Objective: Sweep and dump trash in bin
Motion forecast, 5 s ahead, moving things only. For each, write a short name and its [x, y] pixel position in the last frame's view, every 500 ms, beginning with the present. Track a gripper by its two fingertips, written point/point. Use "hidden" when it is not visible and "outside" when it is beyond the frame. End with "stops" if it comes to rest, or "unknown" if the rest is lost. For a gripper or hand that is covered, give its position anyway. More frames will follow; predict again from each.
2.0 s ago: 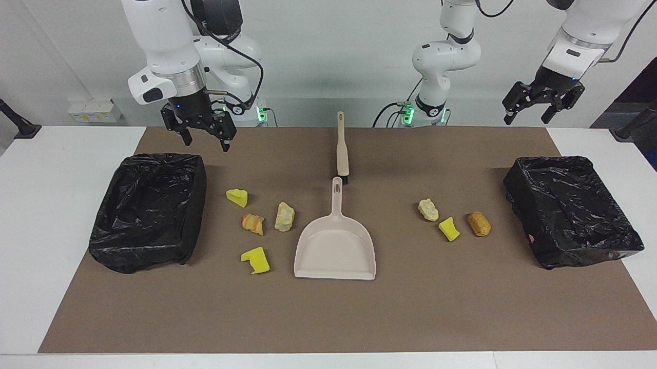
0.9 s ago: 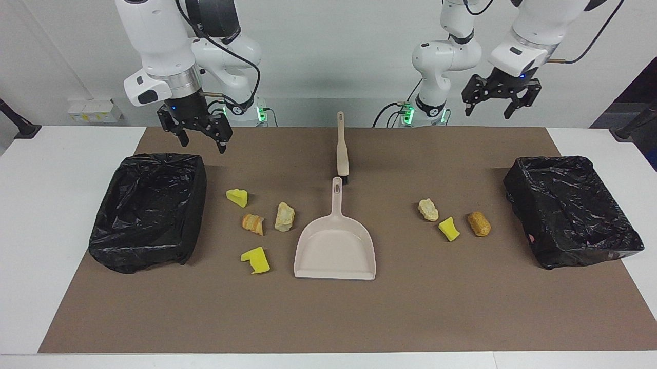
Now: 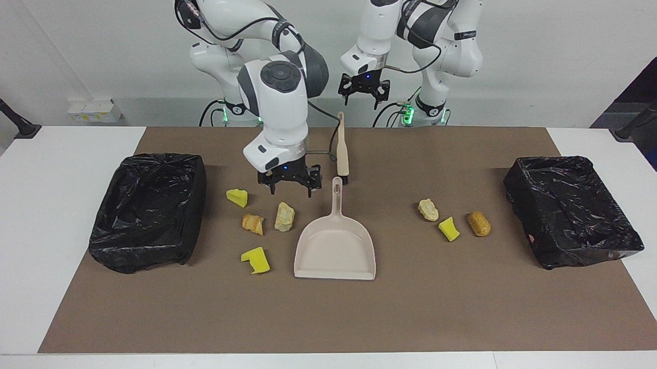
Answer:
beige dustpan: [335, 244] [335, 244] [335, 244] [335, 244] [345, 245] [355, 245] [354, 237] [358, 232] [364, 232] [367, 231] [370, 229]
beige hand brush: [342, 152] hidden hidden hidden hidden [377, 146] [433, 153] [500, 176] [506, 193] [493, 200] [460, 201]
yellow sponge piece: [449, 229] [449, 229] [449, 229] [449, 229] [449, 229] [449, 229] [449, 229] [449, 229] [449, 229] [449, 229] [434, 231]
brown bread roll: [478, 223] [478, 223] [478, 223] [478, 223] [478, 223] [478, 223] [478, 223] [478, 223] [478, 223] [474, 224] [448, 225]
robot's left gripper: [346, 104]/[373, 108] [332, 120]/[356, 123] [328, 129]/[351, 131] [336, 132]/[343, 133] [343, 132]/[350, 132] [368, 122]/[375, 122] [414, 124]/[421, 123] [487, 153]/[494, 151] [494, 175]/[502, 175] [484, 177]/[491, 176] [449, 178]/[456, 178]
robot's right gripper: [277, 193]/[310, 196] [322, 209]/[352, 211] [323, 212]/[351, 214] [329, 212]/[345, 214] [332, 213]/[342, 213] [331, 217]/[339, 213] [319, 221]/[324, 214] [329, 220]/[332, 212] [332, 230]/[332, 222] [334, 231]/[333, 222] [338, 229]/[337, 221]

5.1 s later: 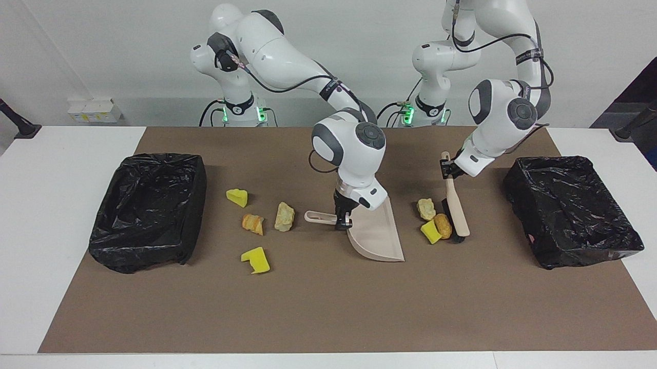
beige dustpan: [371, 229] [372, 229] [373, 229] [373, 229] [374, 230] [374, 230] [371, 228] [368, 227] [358, 224] [324, 211] [272, 197]
beige hand brush: [455, 201] [426, 199] [424, 197] [444, 188] [426, 187] [404, 196] [400, 201] [411, 194] [404, 169] [385, 153] [373, 152]
pale bread chunk: [426, 208] [406, 204] [402, 204] [404, 204] [402, 205] [381, 210] [363, 212] [360, 211] [351, 208] [321, 194] [274, 180]
yellow sponge piece: [431, 232] [399, 233] [392, 232] [392, 232] [392, 232] [387, 236] [377, 242] [370, 242] [360, 240] [326, 228] [272, 214]
brown bread roll: [442, 225] [412, 223] [404, 222] [403, 222] [403, 223] [399, 228] [388, 233] [381, 234] [373, 232] [341, 220] [290, 207]
robot's left gripper: [445, 177]/[452, 177] [421, 174]/[428, 175] [414, 170]/[421, 171] [439, 161]/[445, 160] [412, 163]/[418, 162] [388, 172]/[394, 170] [381, 177]/[387, 176] [403, 170]/[410, 170] [395, 141]/[402, 141] [374, 124]/[381, 124] [359, 133]/[366, 132]
robot's right gripper: [338, 229]/[337, 221] [339, 229]/[338, 221] [340, 230]/[339, 221] [340, 230]/[339, 221] [341, 230]/[340, 222] [341, 230]/[340, 222] [341, 230]/[340, 222] [337, 231]/[335, 222] [329, 228]/[328, 219] [291, 213]/[291, 204] [241, 192]/[243, 184]

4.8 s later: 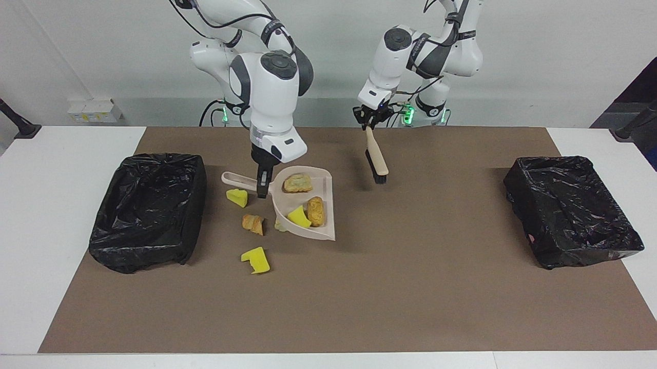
beige dustpan: [298, 201] [241, 193] [167, 181] [124, 175] [129, 186] [130, 190] [125, 186] [120, 182] [123, 183] [127, 184] [132, 183]
pale bread chunk: [298, 183] [245, 175] [173, 163] [131, 158] [167, 173] [187, 179] stops
yellow sponge piece: [299, 217] [238, 210] [162, 199] [117, 193] [131, 204] [141, 209] [141, 206] [138, 202] [141, 203] [144, 206] [149, 203]
brown bread roll: [315, 210] [258, 203] [183, 192] [139, 187] [162, 202] [175, 211] stops
robot's left gripper: [363, 129]/[370, 129] [358, 135]/[365, 134] [359, 137]/[366, 137] [358, 141]/[369, 140] [385, 151]/[409, 149] [428, 159]/[453, 158] [468, 159]/[496, 158] [472, 152]/[504, 153] [506, 145]/[541, 143] stops
robot's right gripper: [262, 197]/[263, 189] [201, 189]/[204, 181] [125, 179]/[130, 170] [76, 168]/[81, 160] [92, 178]/[96, 170] [92, 177]/[95, 168] [91, 166]/[94, 157] [88, 162]/[90, 152] [96, 163]/[98, 154] [97, 165]/[100, 156] [106, 161]/[110, 152]

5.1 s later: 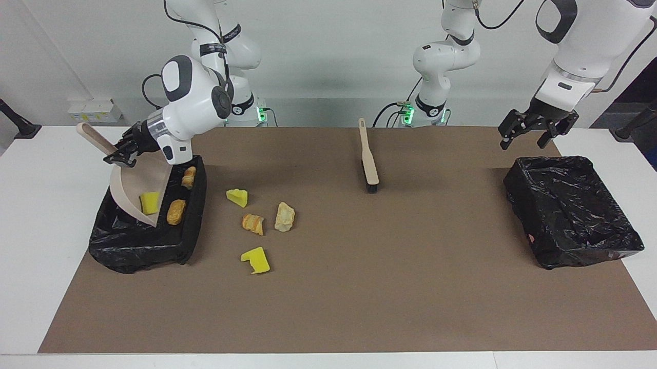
beige dustpan: [133, 182] [135, 180] [130, 177] [120, 180] [117, 172] [117, 177] [105, 164] [119, 170] [130, 167] [171, 178] [241, 201]
yellow sponge piece: [150, 202] [155, 199] [147, 200] [146, 202] [144, 194] [145, 200] [137, 191] [153, 209] [155, 215] stops
robot's right gripper: [107, 161]/[111, 152] [109, 160]/[112, 151] [103, 153]/[107, 144] [96, 160]/[98, 150] [89, 148]/[92, 138] [92, 156]/[95, 146] [81, 141]/[84, 131] [101, 161]/[104, 152] [95, 135]/[98, 125] [129, 152]/[135, 145] [211, 169]/[221, 165]

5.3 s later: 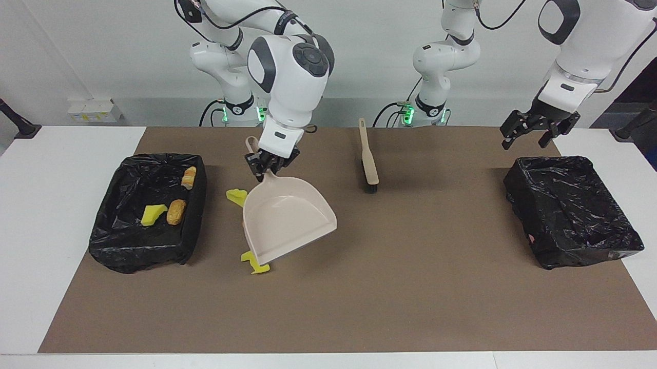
beige dustpan: [284, 212] [353, 224] [372, 235] [376, 241] stops
beige hand brush: [369, 160] [369, 160] hidden hidden hidden [369, 160] [369, 160] [369, 160] [369, 160] [347, 155] [321, 150]
robot's left gripper: [507, 147]/[541, 145] [522, 149]/[555, 146] [521, 152]/[554, 149] [520, 154]/[553, 151] [520, 155]/[553, 152] [519, 164]/[553, 161] [501, 182]/[534, 180] [432, 195]/[463, 193] [372, 207]/[401, 209] [359, 201]/[386, 202] [362, 202]/[379, 203]
robot's right gripper: [260, 180]/[270, 177] [340, 191]/[350, 191] [362, 205]/[372, 205] [366, 212]/[376, 212] [360, 213]/[380, 213] [362, 176]/[391, 177] [358, 148]/[383, 148] [356, 137]/[378, 136] [361, 137]/[373, 137] [358, 130]/[365, 131] [325, 126]/[331, 128]

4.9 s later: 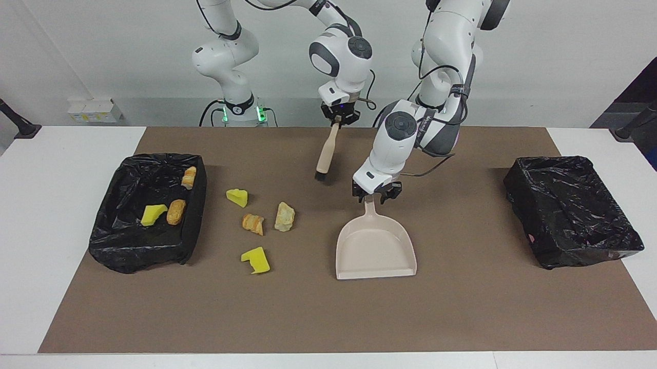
beige dustpan: [375, 243] [374, 243] [391, 247] [395, 224] [381, 212] [365, 212] [359, 214] [359, 216] [360, 217] [360, 217] [359, 208]
beige hand brush: [327, 150] [288, 150] [240, 170] [234, 185] [247, 209] [263, 226] [253, 230] [279, 222] [315, 201] [341, 176] [332, 164]
yellow-green sponge wedge: [237, 197] [237, 197] [227, 199] [223, 207] [236, 227] [263, 256] [260, 263] [277, 251] [309, 229] [336, 206] [339, 202]
orange croissant piece: [253, 223] [253, 223] [253, 223] [253, 223] [263, 228] [280, 235] [281, 236] [296, 229] [325, 216] [355, 200] [354, 196]
pale bread chunk: [284, 216] [284, 216] [284, 216] [284, 216] [286, 216] [288, 216] [288, 216] [295, 211] [302, 205] [306, 202] [306, 202]
L-shaped yellow sponge piece: [256, 260] [256, 260] [256, 260] [256, 260] [262, 262] [279, 266] [291, 271] [299, 270] [305, 270] stops
robot's left gripper: [360, 201]/[380, 202] [367, 203]/[376, 203] [404, 206]/[413, 210] [431, 189]/[437, 196] [417, 187]/[423, 195] [397, 187]/[402, 194] [390, 186]/[396, 193] stops
robot's right gripper: [331, 126]/[337, 128] [301, 126]/[307, 130] [260, 144]/[265, 149] [248, 157]/[254, 161] [259, 184]/[265, 187] [283, 193]/[291, 195] [253, 196]/[261, 197] [269, 194]/[277, 194] [316, 171]/[323, 170] [326, 147]/[333, 146] [315, 132]/[322, 131]

